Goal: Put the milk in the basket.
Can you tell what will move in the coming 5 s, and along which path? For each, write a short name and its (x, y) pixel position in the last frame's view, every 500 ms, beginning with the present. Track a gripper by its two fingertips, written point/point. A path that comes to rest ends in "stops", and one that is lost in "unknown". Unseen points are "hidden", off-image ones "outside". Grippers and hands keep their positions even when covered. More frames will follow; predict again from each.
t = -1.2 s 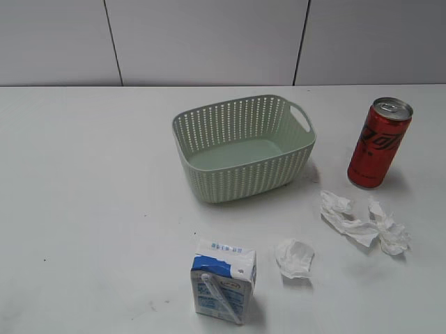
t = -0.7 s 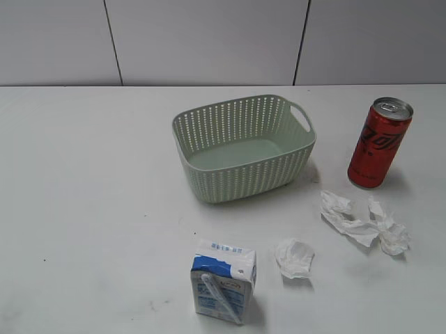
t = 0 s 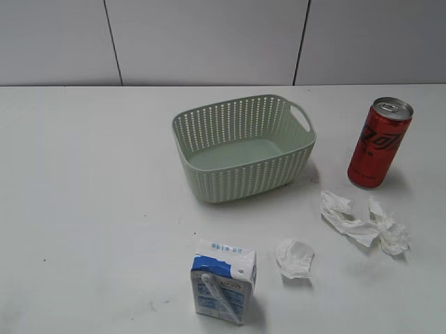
blue and white milk carton: (224, 282) (224, 282) (224, 282) (224, 281) (226, 263) (225, 174) (233, 118) (254, 111) (254, 118) (249, 127) (245, 134)
robot's right gripper: outside (382, 195)/(411, 173) (230, 251)/(249, 203) (218, 292)/(232, 244) (226, 287)/(233, 262) (242, 260)/(248, 232) (256, 83)/(274, 67) (253, 95)/(272, 86) (243, 132)/(260, 123) (234, 131)/(265, 115) (228, 56)/(265, 43)

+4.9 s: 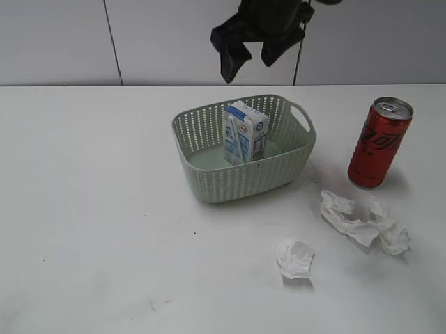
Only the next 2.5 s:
robot's right gripper: (230, 72)/(265, 58) outside outside outside outside outside

